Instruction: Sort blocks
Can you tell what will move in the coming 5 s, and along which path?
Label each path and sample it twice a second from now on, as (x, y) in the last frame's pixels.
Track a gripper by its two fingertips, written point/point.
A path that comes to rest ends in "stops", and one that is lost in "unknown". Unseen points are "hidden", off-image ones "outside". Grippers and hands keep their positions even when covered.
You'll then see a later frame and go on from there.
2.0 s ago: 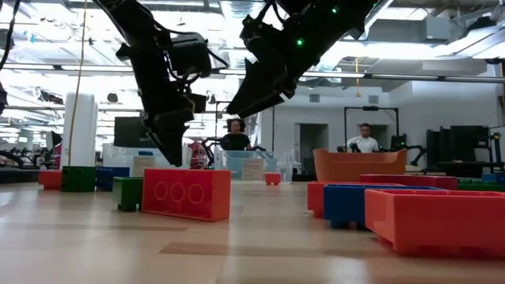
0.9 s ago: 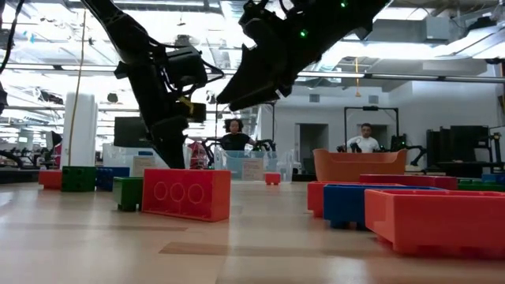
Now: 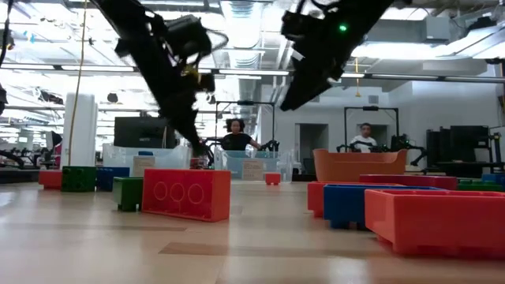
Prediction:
small green block: (200, 150) (246, 140) (244, 155) hidden hidden hidden hidden hidden hidden hidden hidden
small blue block: hidden hidden hidden hidden hidden hidden hidden (218, 170) (181, 157) (144, 145) hidden
robot's left gripper: (200, 146)/(201, 148) (242, 129)/(245, 130) (238, 151)/(244, 154) (220, 138)/(225, 143) (206, 149)/(221, 150) (210, 167)/(226, 169) (208, 183)/(224, 185) (214, 156)/(222, 157) (160, 118)/(168, 121) (136, 143)/(143, 146) (129, 141)/(135, 145)
robot's right gripper: (285, 111)/(294, 110) (295, 136)/(306, 136) (299, 137)/(309, 136) (307, 126)/(317, 124) (295, 108)/(305, 110) (289, 101)/(299, 104) (289, 101)/(299, 105) (291, 103)/(301, 106) (289, 100)/(299, 104) stops

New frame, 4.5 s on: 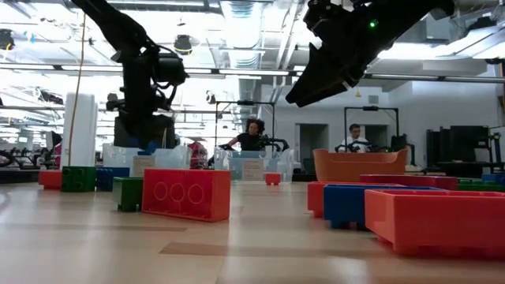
blue block: (112, 178) (112, 178) (112, 178) (112, 178) (112, 178) (112, 178) (114, 179) (146, 136) (146, 133) (140, 156) hidden
robot's left gripper: (136, 143)/(143, 146) (129, 141)/(135, 145) (129, 144)/(137, 149) (146, 128)/(149, 132) (119, 126)/(97, 128) (127, 162)/(101, 168) (123, 185)/(101, 190) (150, 140)/(144, 143) (151, 129)/(152, 131) (141, 156)/(144, 159) (146, 127)/(150, 132)

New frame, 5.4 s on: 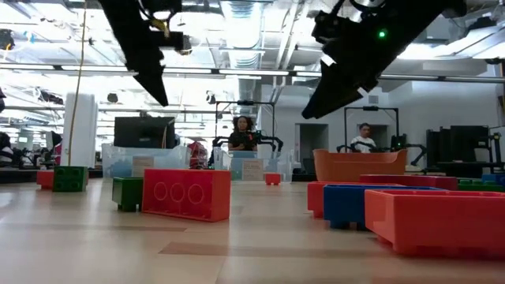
small red block: (272, 179) (272, 179) (272, 179) (272, 179) (272, 179) (268, 179) (262, 179) (246, 154) (228, 123) (210, 96) (201, 81)
robot's left gripper: (165, 102)/(166, 105) (171, 110)/(170, 115) (174, 111)/(172, 116) (176, 111)/(174, 115) (176, 112)/(173, 115) (176, 112)/(173, 115) (171, 117)/(167, 121) (171, 117)/(166, 121) (163, 124)/(155, 128) (186, 89)/(173, 101) (192, 73)/(180, 90)
robot's right gripper: (304, 116)/(315, 116) (263, 153)/(283, 155) (262, 146)/(283, 149) (259, 158)/(283, 159) (264, 164)/(288, 165) (260, 170)/(282, 172) (254, 182)/(276, 184) (253, 185)/(267, 184) (228, 142)/(239, 143) (207, 89)/(215, 101) (201, 77)/(208, 90)

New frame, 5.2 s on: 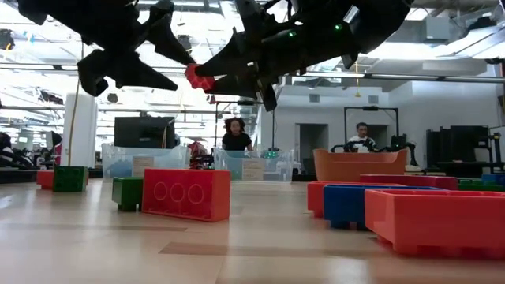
small red block: (200, 77) (197, 70) (194, 62) hidden hidden hidden hidden hidden hidden hidden hidden
robot's left gripper: (195, 65)/(178, 87) (208, 61)/(193, 87) (207, 67)/(202, 76) (194, 57)/(190, 64) (43, 55)/(23, 43) outside outside (16, 107)/outside (69, 141)/(31, 145) (90, 155)/(53, 164) (79, 177)/(35, 186)
robot's right gripper: (200, 72)/(207, 86) (194, 57)/(201, 73) (194, 57)/(201, 73) (214, 68)/(223, 92) (260, 113)/(276, 120) (262, 115)/(278, 121) (257, 109)/(273, 117) (255, 107)/(272, 115) (253, 104)/(269, 113) (248, 98)/(264, 107) (249, 99)/(265, 107)

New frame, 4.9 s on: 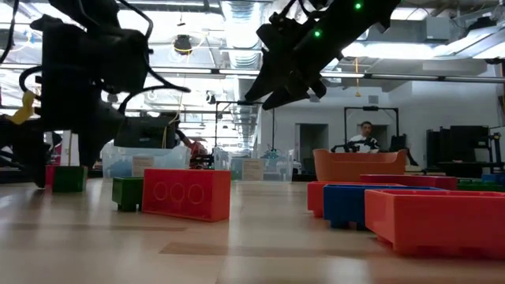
long red block: (59, 177) (56, 177) (69, 118) hidden hidden hidden hidden hidden hidden hidden hidden
square green block: (70, 179) (70, 179) (70, 179) (70, 179) (70, 179) (70, 179) (70, 179) (70, 179) (70, 179) (73, 179) (109, 165)
robot's left gripper: (80, 175)/(38, 184) (66, 180)/(40, 185) (74, 120)/(61, 118) outside outside outside (70, 123)/(48, 120) (83, 150)/(58, 151) (86, 167)/(62, 169) (86, 175)/(67, 178) (97, 170)/(91, 171)
robot's right gripper: (249, 99)/(265, 107) (249, 99)/(265, 107) (256, 108)/(272, 115) (258, 110)/(274, 116) (258, 110)/(274, 117) (255, 107)/(272, 114) (254, 105)/(270, 113) (252, 102)/(268, 110) (251, 102)/(268, 110) (251, 102)/(268, 110) (255, 106)/(271, 113)

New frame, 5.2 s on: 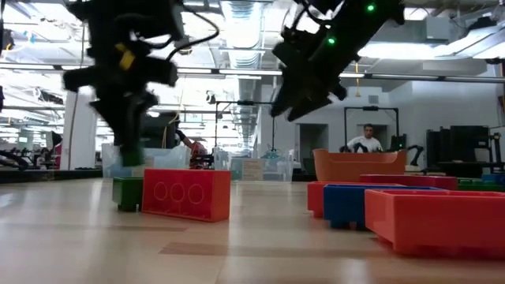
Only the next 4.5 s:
square green block: (132, 155) (178, 149) (225, 143) (241, 145) hidden hidden hidden hidden hidden hidden
long green block: (481, 188) (481, 188) (481, 188) (481, 188) (481, 188) (481, 188) (481, 188) (481, 188) (440, 182) (372, 172)
robot's left gripper: (135, 150)/(131, 151) (219, 107)/(219, 108) (242, 120)/(243, 121) (243, 139)/(245, 140) (246, 119)/(246, 119) (229, 82)/(223, 80) (208, 99)/(198, 96) (207, 103)/(196, 103) (197, 111)/(188, 117) (191, 111)/(181, 117)
robot's right gripper: (274, 115)/(290, 120) (311, 117)/(328, 117) (299, 112)/(318, 114) (299, 110)/(317, 112) (310, 119)/(327, 118) (360, 120)/(363, 121) (460, 166)/(435, 158) (480, 203)/(452, 189) (433, 199)/(423, 194) (365, 179)/(363, 178)

